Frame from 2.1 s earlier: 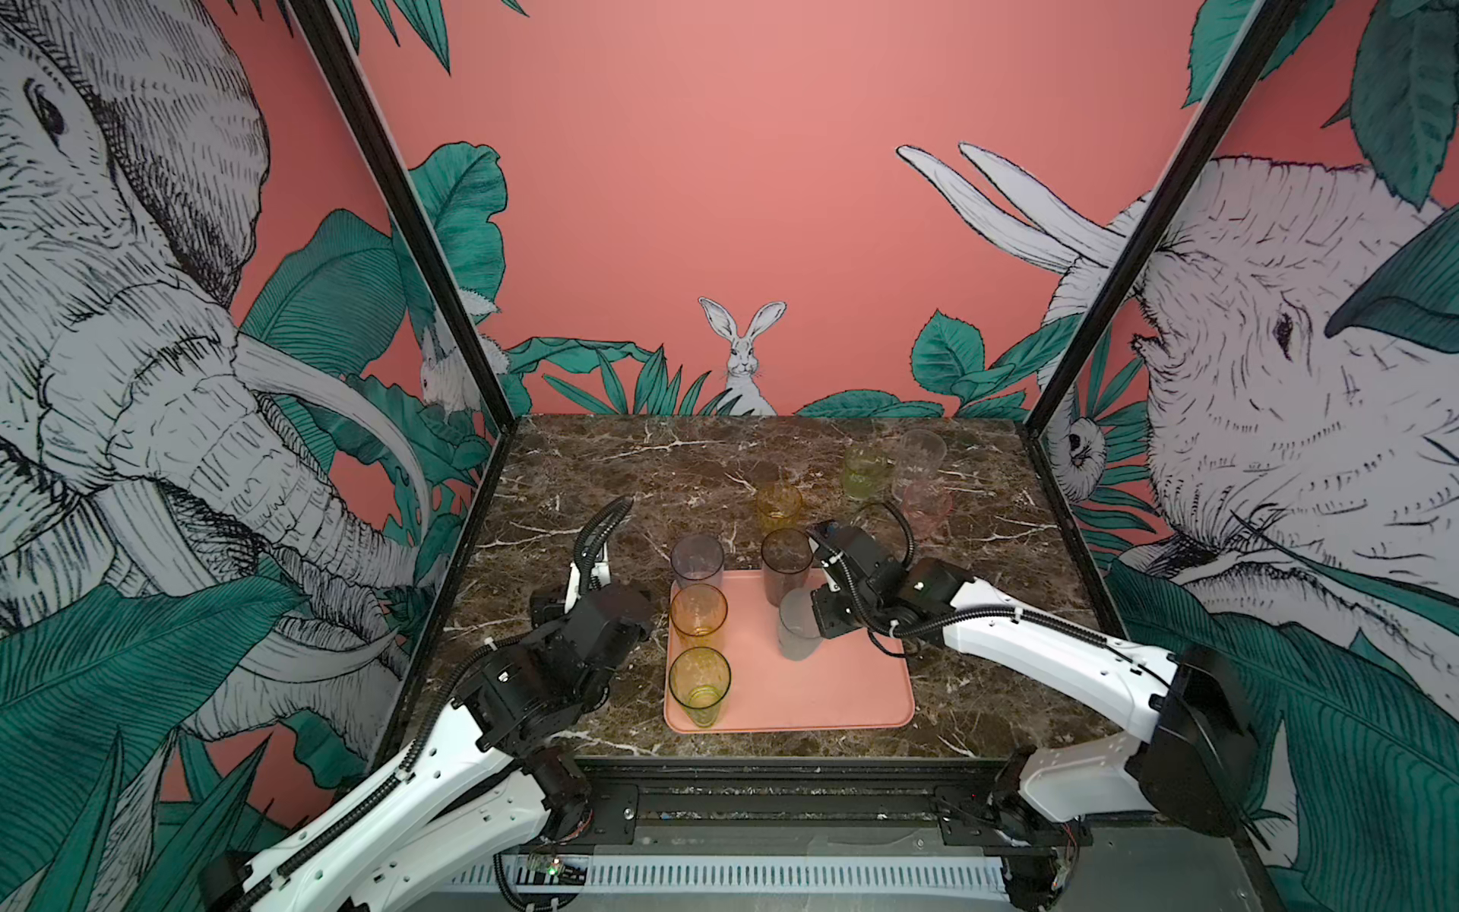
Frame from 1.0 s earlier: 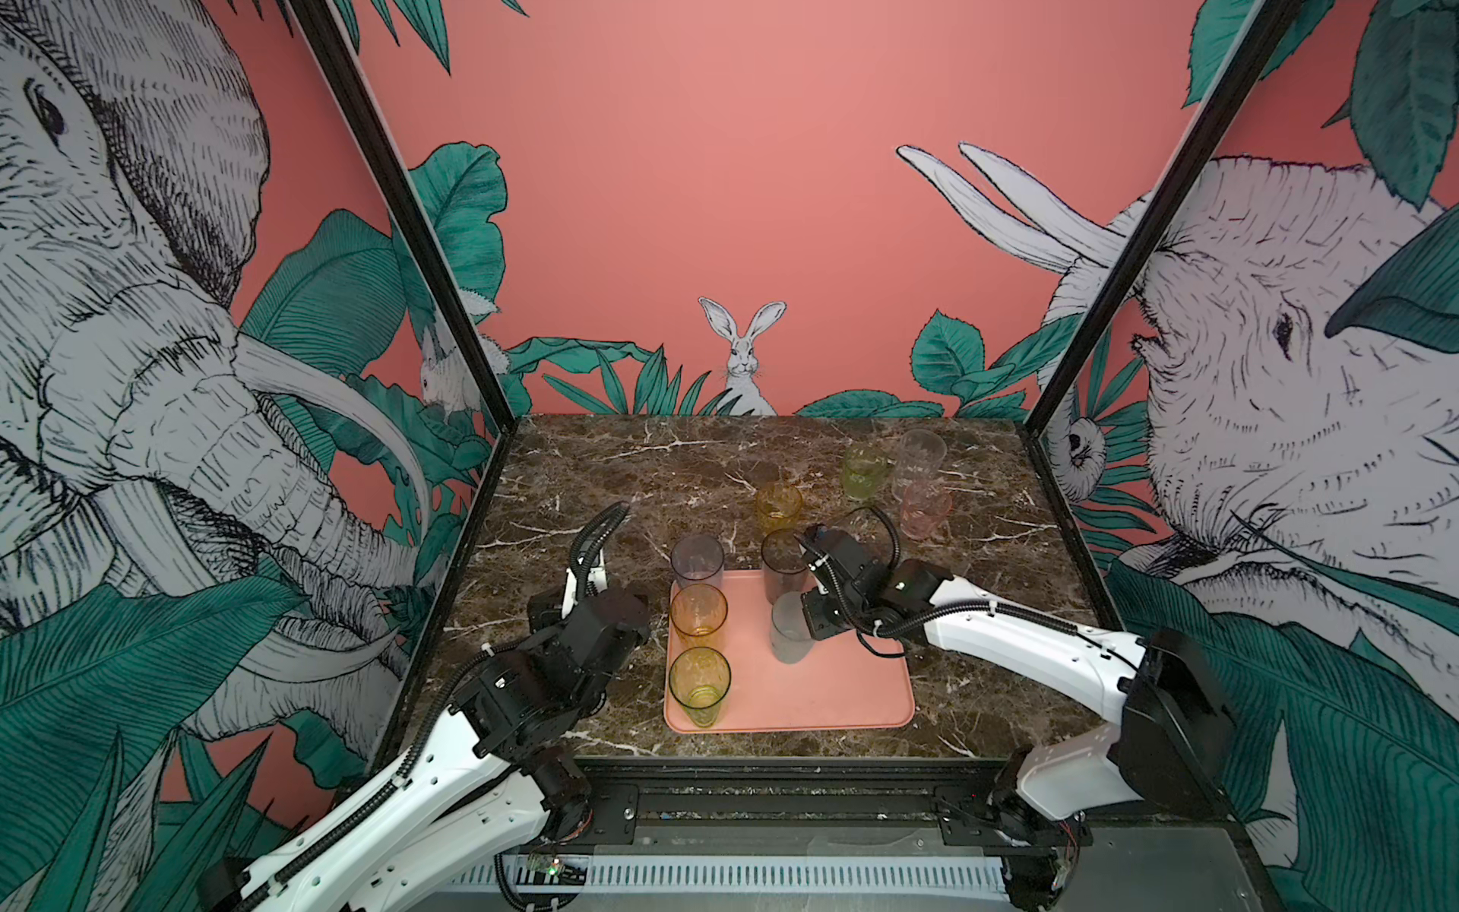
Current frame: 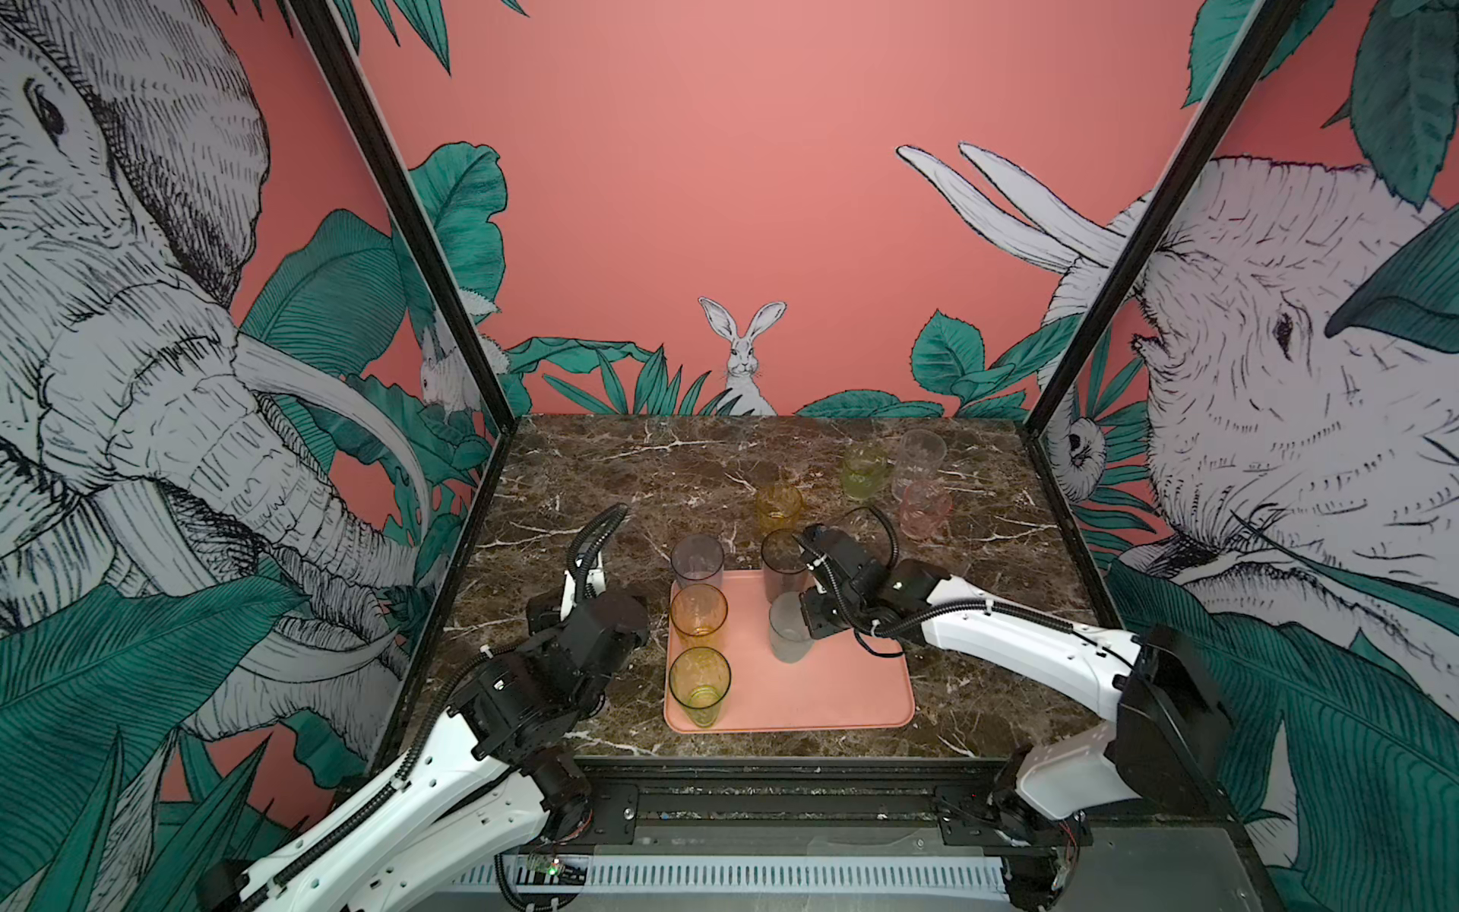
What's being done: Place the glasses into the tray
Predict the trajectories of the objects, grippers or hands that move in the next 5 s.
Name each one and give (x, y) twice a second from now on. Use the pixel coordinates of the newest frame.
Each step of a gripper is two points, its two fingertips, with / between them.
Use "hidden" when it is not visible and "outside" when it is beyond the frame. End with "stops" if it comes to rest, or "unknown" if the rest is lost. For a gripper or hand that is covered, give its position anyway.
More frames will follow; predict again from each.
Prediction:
robot's right gripper: (804, 608)/(811, 606) (800, 608)/(814, 604) (800, 588)/(820, 582) (814, 537)/(840, 530) (854, 470)/(893, 466) (921, 432)/(963, 439) (955, 432)/(996, 446) (960, 419)/(999, 437) (948, 429)/(981, 446) (941, 438)/(968, 452) (938, 447)/(957, 457)

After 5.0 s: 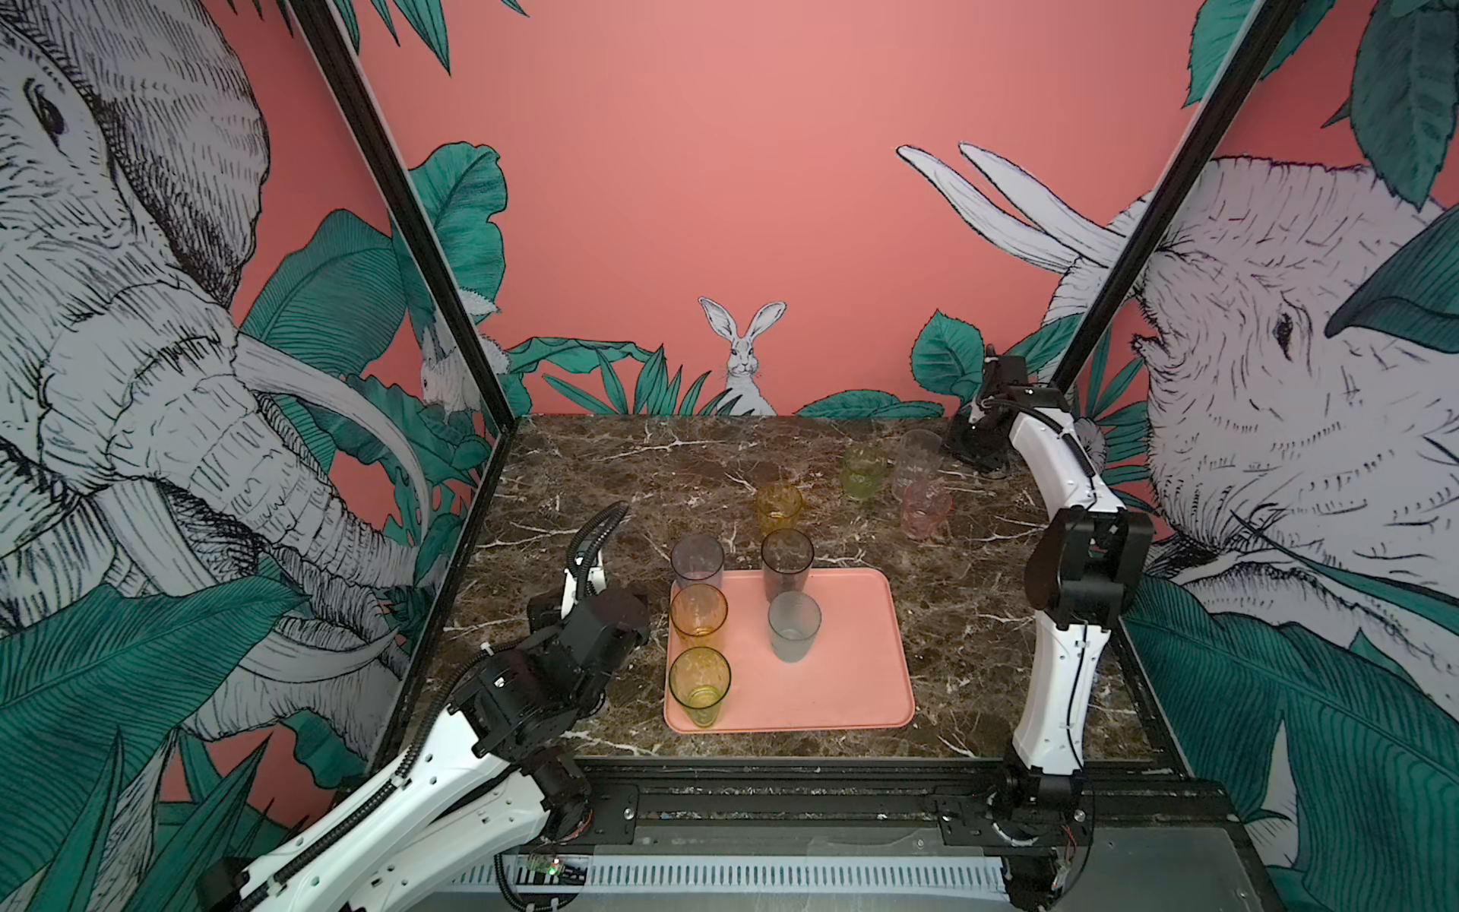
tall clear glass: (916, 465) (916, 465) (916, 465) (916, 465) (916, 464) (916, 461) (919, 455) (936, 431) (939, 437) (924, 498) (913, 554)
robot's right gripper: (938, 446)/(958, 457) (937, 447)/(952, 456) (933, 447)/(946, 454) (932, 447)/(940, 451) (932, 453)/(936, 455) (933, 454)/(936, 456) (941, 448)/(943, 449) (964, 418)/(967, 419) (968, 429)/(971, 430) (954, 488)/(957, 489) (943, 549)/(946, 549)

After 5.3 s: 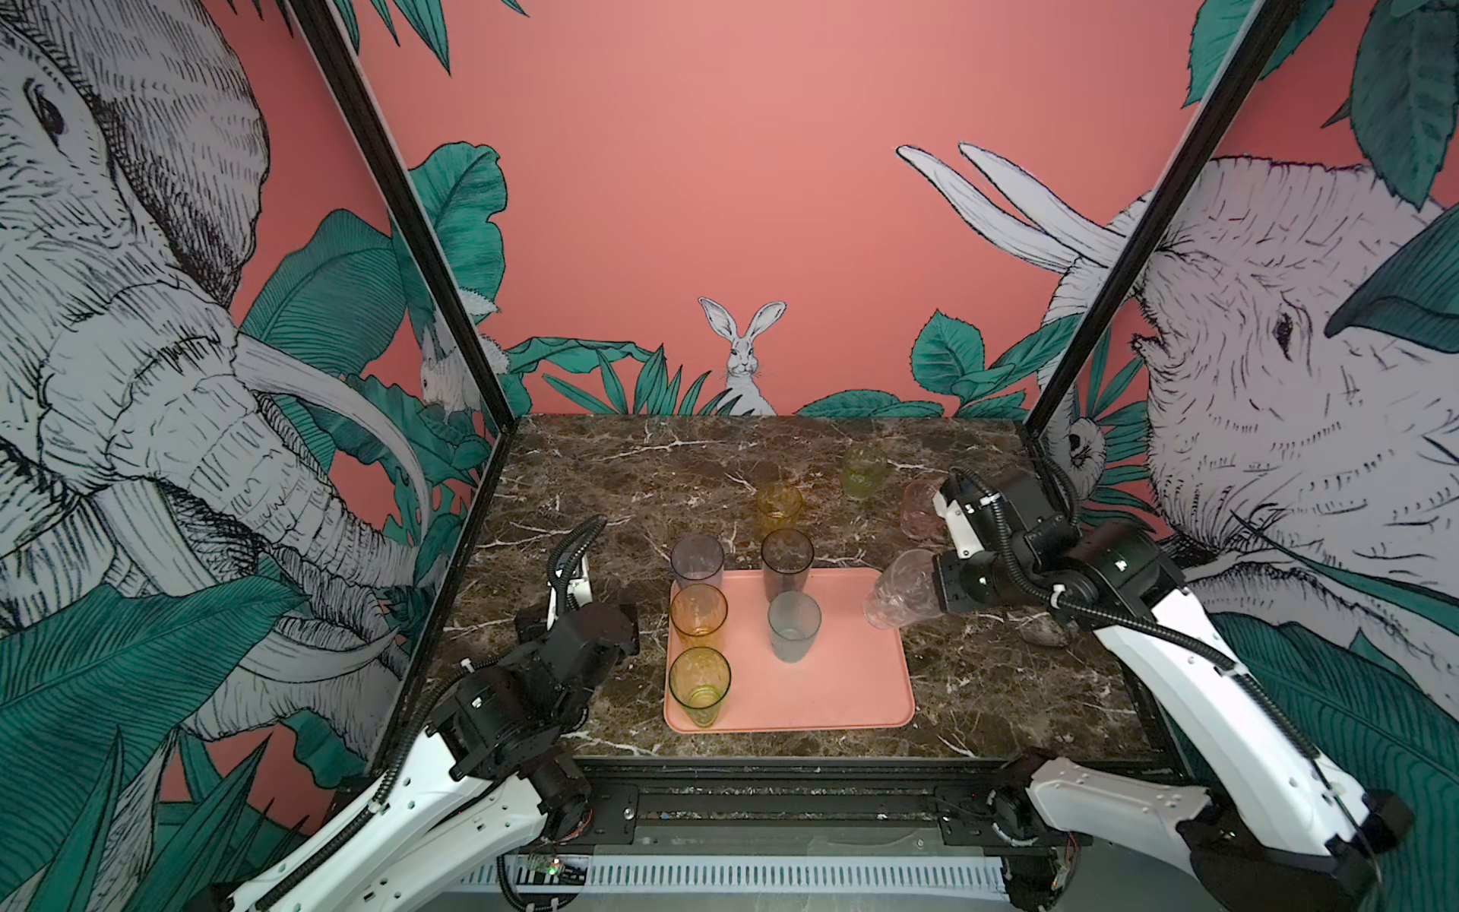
tall clear glass: (905, 591) (891, 650) (880, 668) (838, 677) (825, 681) (812, 684) stops
robot's right gripper: (929, 579)/(932, 579) (913, 635)/(916, 634) (897, 651)/(900, 650) (852, 661)/(855, 660) (835, 667)/(838, 666) (827, 668)/(829, 667) (820, 665)/(822, 664) (815, 663)/(818, 661) (806, 659)/(817, 654) (803, 643)/(822, 634) (802, 569)/(828, 558)

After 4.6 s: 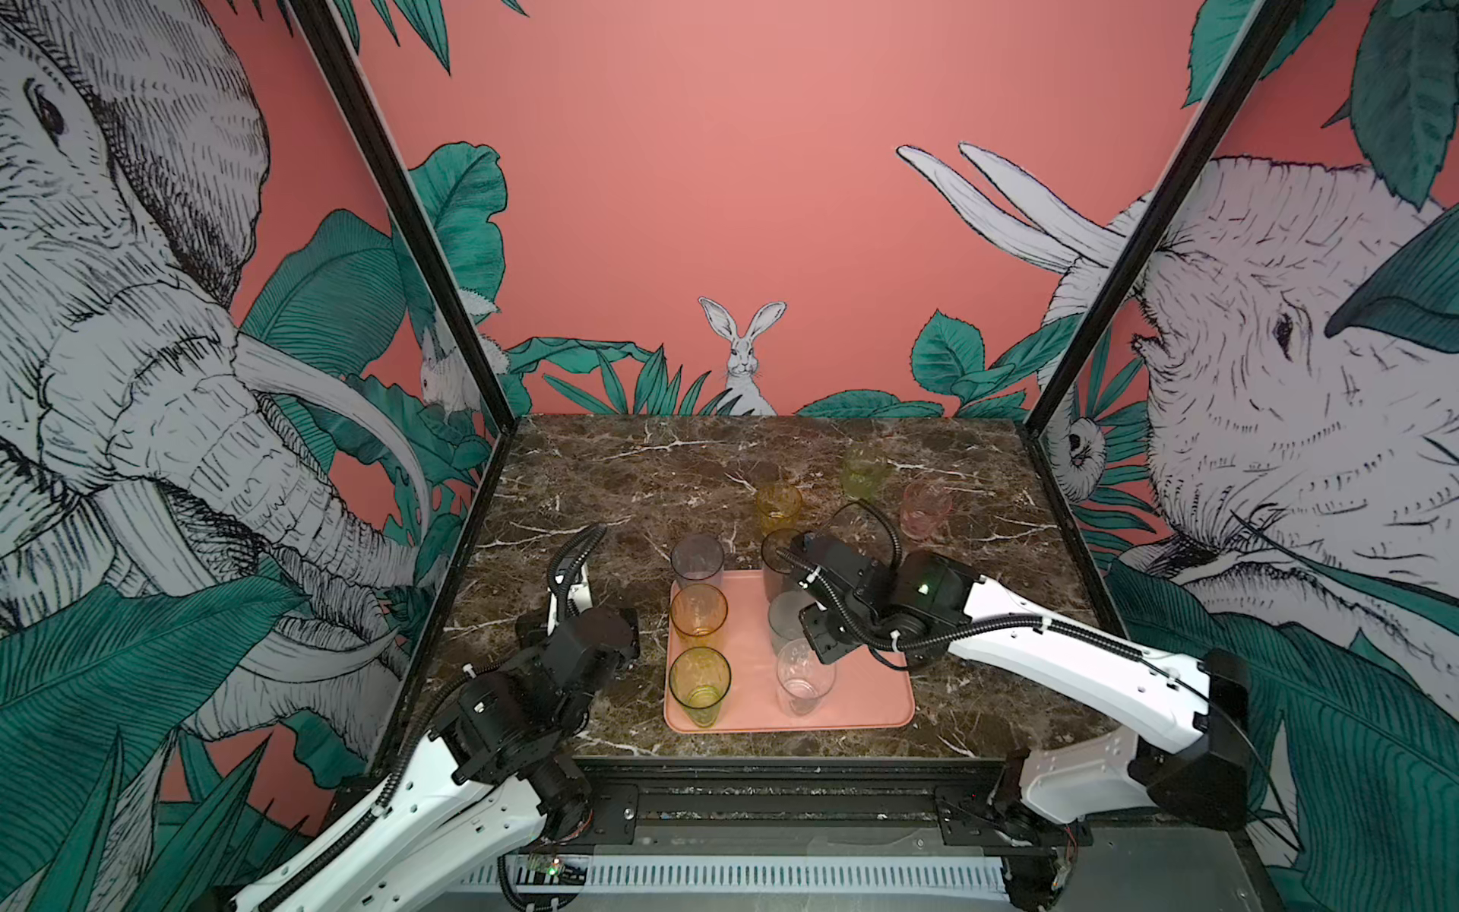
robot's left gripper: (555, 607)/(625, 601) (547, 578)/(620, 574) (550, 541)/(624, 543) (561, 517)/(632, 522) (565, 512)/(633, 517) (565, 510)/(633, 514) (566, 510)/(634, 514) (561, 513)/(631, 513) stops
robot's right gripper: (802, 633)/(822, 623) (802, 550)/(830, 538) (798, 487)/(831, 476) (795, 468)/(826, 463) (790, 482)/(819, 480) (785, 491)/(813, 491) (787, 498)/(809, 498) (784, 497)/(799, 498) (789, 499)/(790, 499) (787, 491)/(788, 491) (797, 478)/(798, 478)

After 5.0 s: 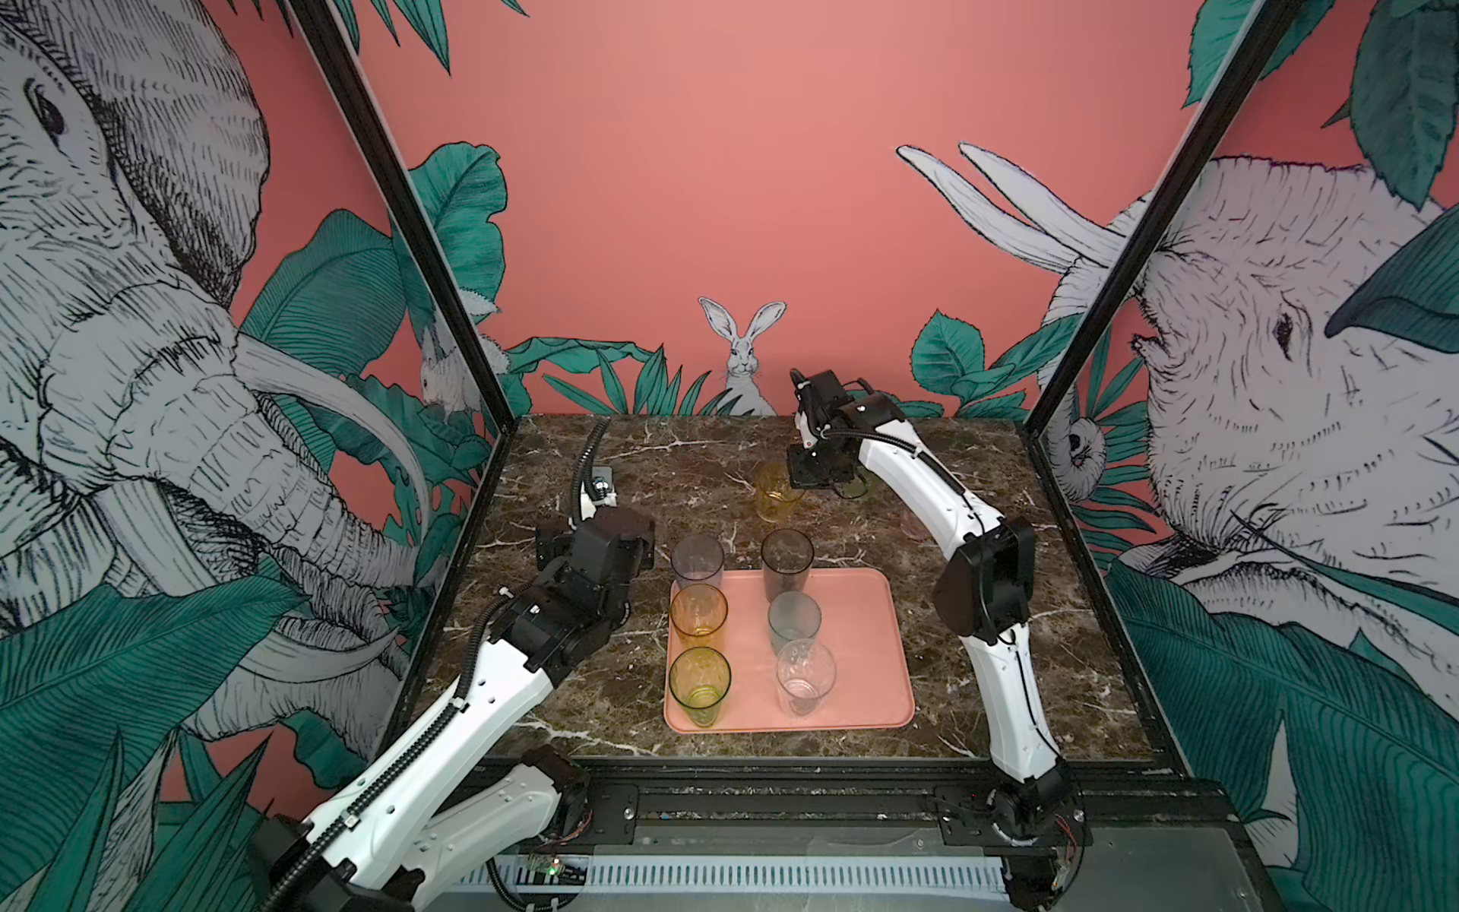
short amber glass: (775, 490) (795, 479) (820, 495) (838, 523) (848, 550) (855, 560) (860, 566) stops
robot's right gripper: (796, 480)/(797, 480) (822, 464)/(823, 464) (842, 488)/(843, 488) (863, 512)/(864, 512) (870, 541)/(871, 541) (876, 555)/(877, 555) (881, 560)/(882, 560) (883, 564)/(883, 564) (881, 566)/(881, 566) (873, 567)/(891, 567) (871, 538)/(894, 539)

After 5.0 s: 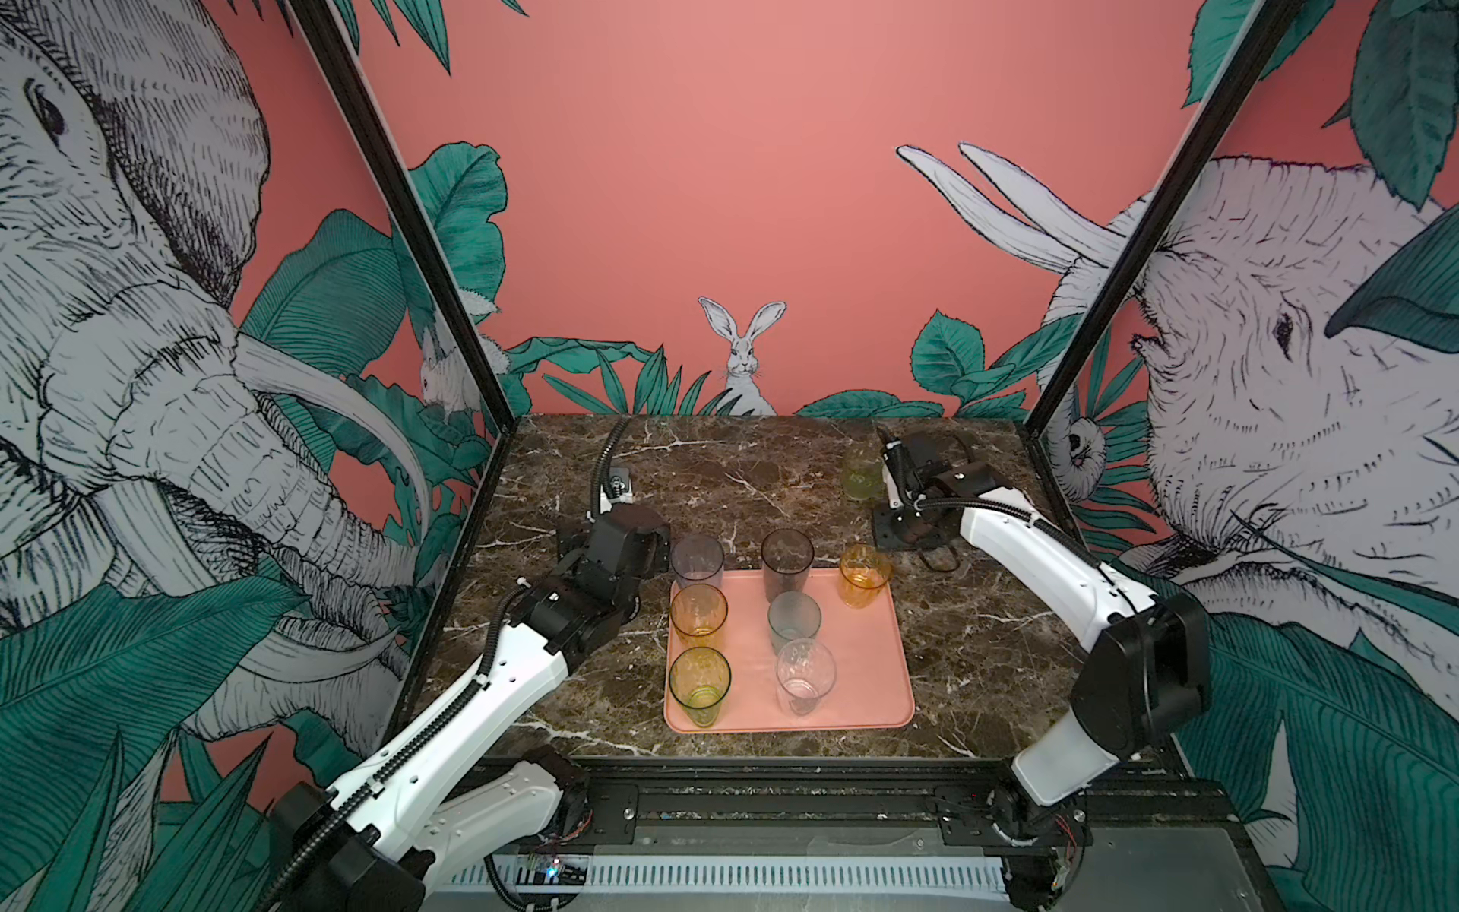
short green glass: (864, 477) (864, 477) (864, 477) (864, 477) (864, 477) (864, 477) (864, 477) (864, 477) (862, 470) (865, 457) (868, 444)
robot's right gripper: (872, 536)/(895, 537) (879, 481)/(904, 483) (890, 449)/(913, 451) (887, 437)/(908, 441) (875, 446)/(896, 450) (872, 457)/(893, 461) (874, 459)/(891, 463) (876, 453)/(888, 457) (878, 459)/(881, 460) (878, 456)/(879, 456) (885, 443)/(886, 443)

